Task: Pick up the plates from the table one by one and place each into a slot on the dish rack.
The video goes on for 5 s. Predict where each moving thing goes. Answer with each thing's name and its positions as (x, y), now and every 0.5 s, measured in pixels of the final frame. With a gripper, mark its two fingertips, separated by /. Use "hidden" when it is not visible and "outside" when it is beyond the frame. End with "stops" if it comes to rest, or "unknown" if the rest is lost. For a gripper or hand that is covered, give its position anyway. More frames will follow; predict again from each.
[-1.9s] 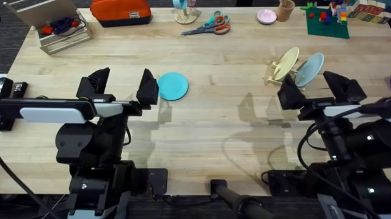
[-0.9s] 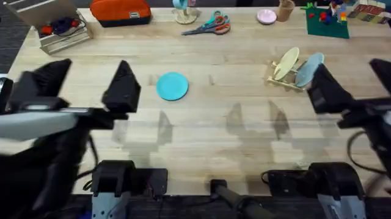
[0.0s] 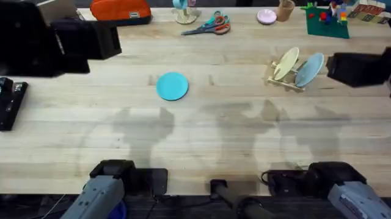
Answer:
robot's left gripper: (47, 32)/(106, 33) (60, 27)/(114, 28) (82, 27)/(92, 28) (100, 34)/(100, 34) (142, 37)/(142, 37) (134, 37)/(134, 37) (143, 57)/(143, 57) (150, 68)/(150, 68) (153, 72)/(153, 72) (156, 81)/(156, 81) (161, 84)/(161, 84)
robot's right gripper: (334, 59)/(386, 54) (325, 61)/(372, 56) (322, 61)/(368, 56) stops

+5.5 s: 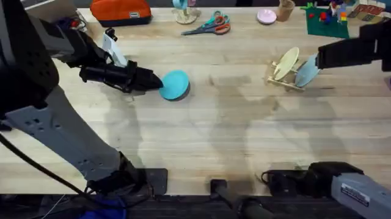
robot's right gripper: (322, 62)/(367, 57) (314, 61)/(356, 58) (284, 60)/(314, 64) (247, 53)/(272, 59) (217, 72)/(242, 75) (196, 72)/(220, 76) (180, 67)/(203, 73) (169, 76)/(192, 81) (164, 80)/(187, 86) (174, 84)/(178, 85) (174, 83)/(174, 83)

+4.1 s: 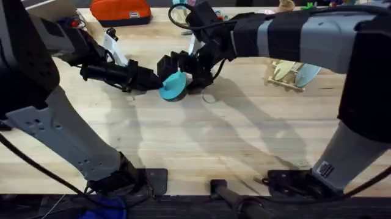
teal plate: (173, 85) (172, 86) (172, 88) (180, 83) (223, 55) (278, 50) (306, 55) (322, 59) (331, 59) (339, 60) (343, 60)
robot's left gripper: (161, 84)/(161, 84) (160, 84)/(160, 84) (159, 85)/(159, 85) (141, 78)/(141, 78) (124, 71)/(124, 71) (111, 78)/(111, 78) (85, 68)/(89, 68) (63, 68)/(108, 69) stops
robot's right gripper: (164, 80)/(187, 87) (175, 82)/(175, 82) (173, 84)/(173, 84) (179, 85)/(179, 85) (223, 58)/(223, 58) (286, 48)/(286, 48) (325, 59)/(325, 59) (327, 57)/(327, 57) (343, 54)/(343, 54) (347, 65)/(347, 65) (350, 64)/(350, 64)

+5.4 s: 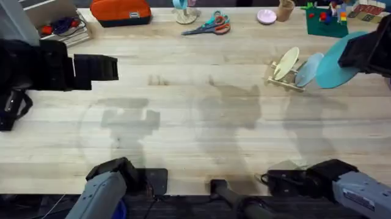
teal plate: (345, 60) (341, 60) (337, 59) (333, 57) (327, 57) (318, 59) (310, 61) (306, 64) (302, 67) stops
robot's right gripper: (351, 64)/(351, 64) (350, 62)/(350, 62) (347, 57)/(347, 57) (341, 53)/(341, 53) (332, 55)/(332, 55) (321, 57)/(321, 57) (317, 58)/(317, 58) (313, 61)/(313, 61) (308, 65)/(308, 65) (302, 64)/(313, 65) (302, 64)/(313, 65)

